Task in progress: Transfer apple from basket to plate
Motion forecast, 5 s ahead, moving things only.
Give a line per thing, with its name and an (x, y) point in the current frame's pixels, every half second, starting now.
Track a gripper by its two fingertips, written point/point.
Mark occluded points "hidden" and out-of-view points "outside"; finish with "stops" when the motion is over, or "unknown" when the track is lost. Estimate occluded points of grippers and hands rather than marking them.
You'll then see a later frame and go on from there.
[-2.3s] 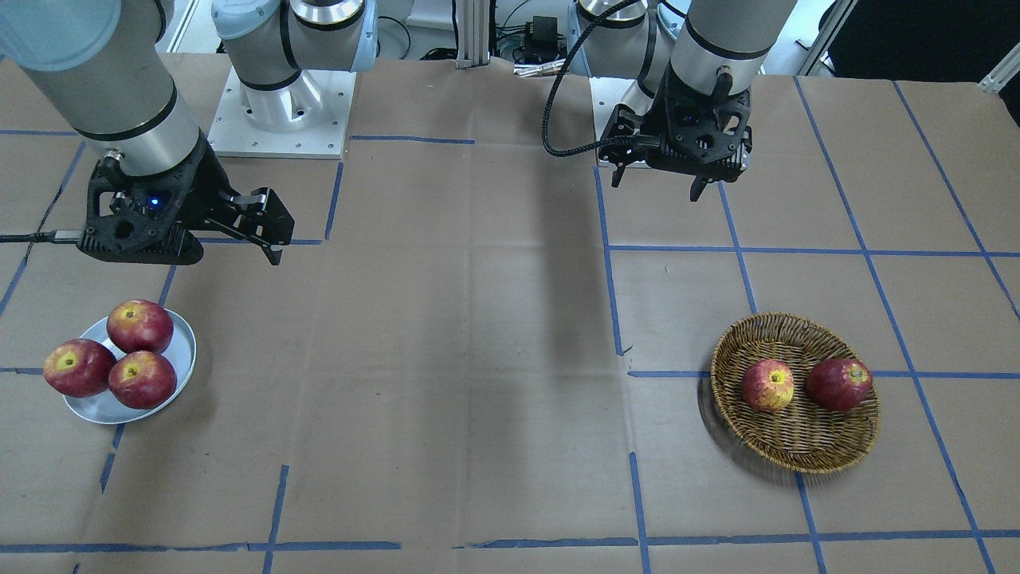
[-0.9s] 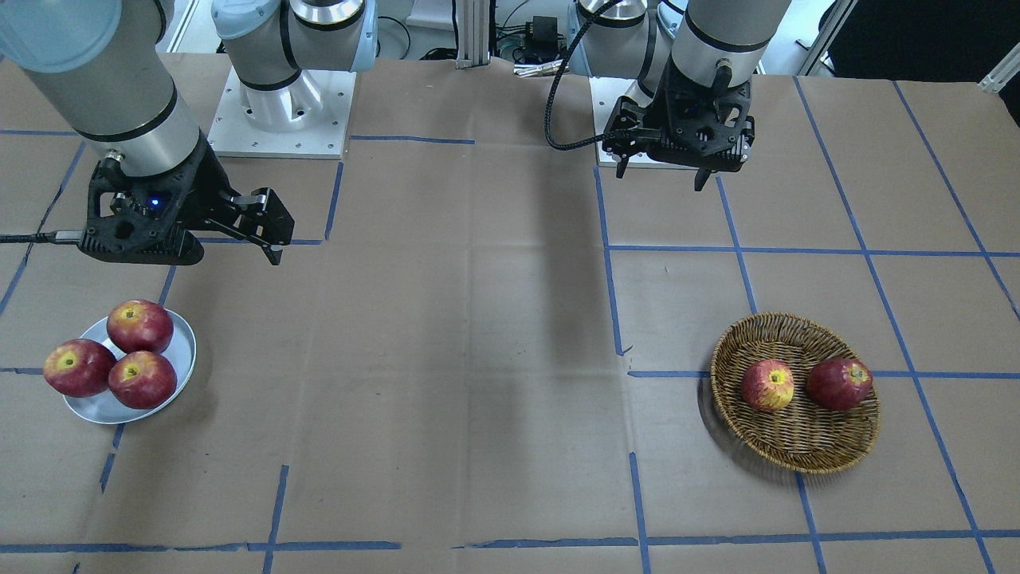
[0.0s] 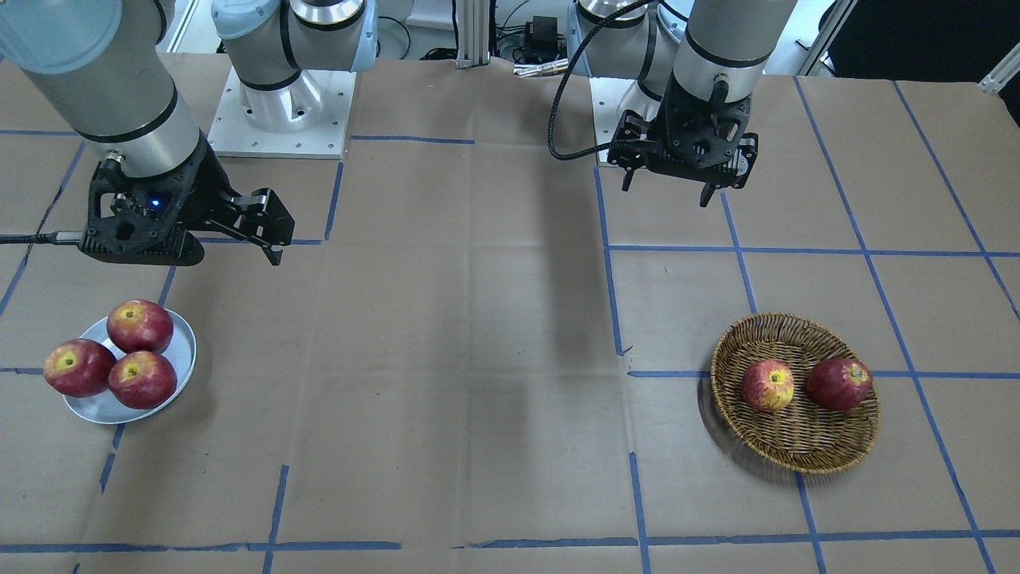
red-yellow apple: (768, 384) (768, 384) (768, 384) (768, 384) (768, 384) (768, 384) (768, 384) hidden hidden hidden (453, 370)
robot's left gripper: (699, 201)/(629, 187) (748, 243)/(682, 226) (799, 318)/(735, 298) (815, 375)/(753, 355) (801, 394)/(742, 375) (792, 401)/(737, 383) (783, 403)/(744, 390) (777, 395)/(740, 385) (658, 370)/(619, 364) (525, 363)/(487, 359) (477, 370)/(441, 367)

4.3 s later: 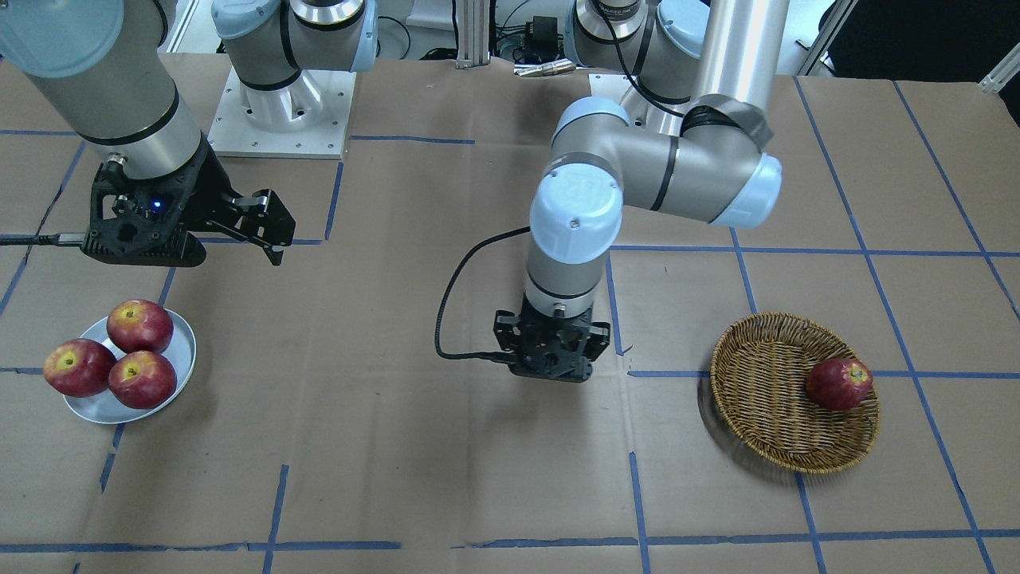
robot's left gripper: (564, 364)/(526, 359) (486, 366)/(451, 363) (470, 376)/(435, 373) (471, 380)/(432, 376) (486, 367)/(427, 360) (550, 294)/(481, 287) (627, 211)/(551, 199) (666, 174)/(591, 164) (677, 175)/(602, 167) stops
robot's right gripper: (277, 259)/(198, 256) (277, 259)/(198, 256) (277, 259)/(198, 256) (277, 259)/(198, 256) (277, 259)/(198, 256) (277, 259)/(198, 256) (311, 270)/(232, 267) (414, 323)/(341, 318) (468, 363)/(403, 359) (471, 376)/(412, 373) (478, 370)/(421, 367)

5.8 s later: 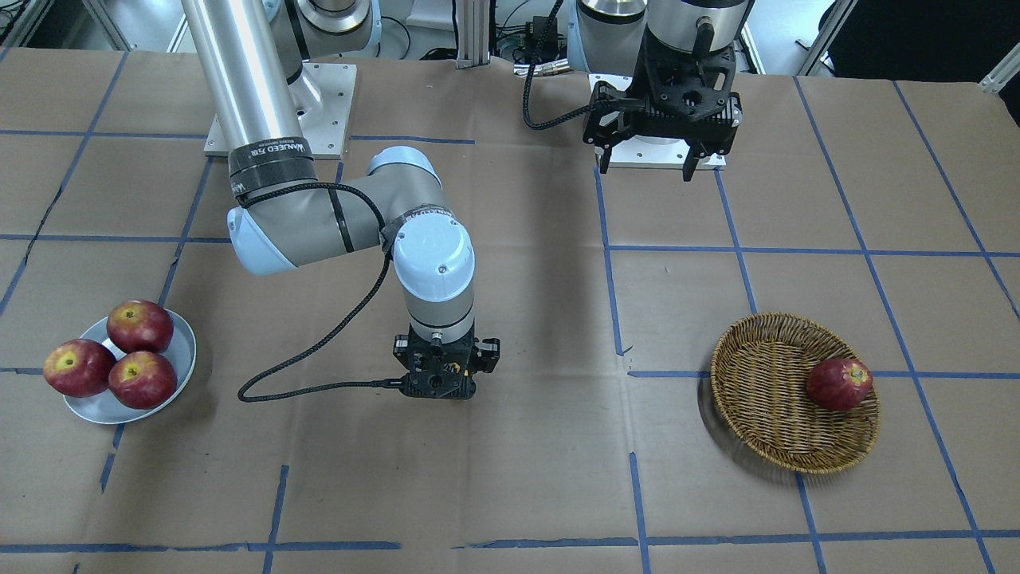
red-yellow apple: hidden (338, 359) (238, 355) (145, 347) (90, 339) (79, 337) (90, 338) stops
robot's left gripper: (682, 177)/(607, 170) (701, 180)/(626, 176) (707, 181)/(631, 177) (707, 181)/(632, 177) (718, 183)/(643, 180) (729, 183)/(654, 182) stops
robot's right gripper: (466, 373)/(431, 371) (429, 369)/(392, 365) (270, 352)/(229, 349) (111, 341)/(67, 344) (88, 335)/(47, 340) (109, 334)/(70, 339) (115, 335)/(71, 341) (117, 333)/(47, 343) (141, 301)/(64, 312) (256, 253)/(178, 253) (288, 230)/(211, 226)

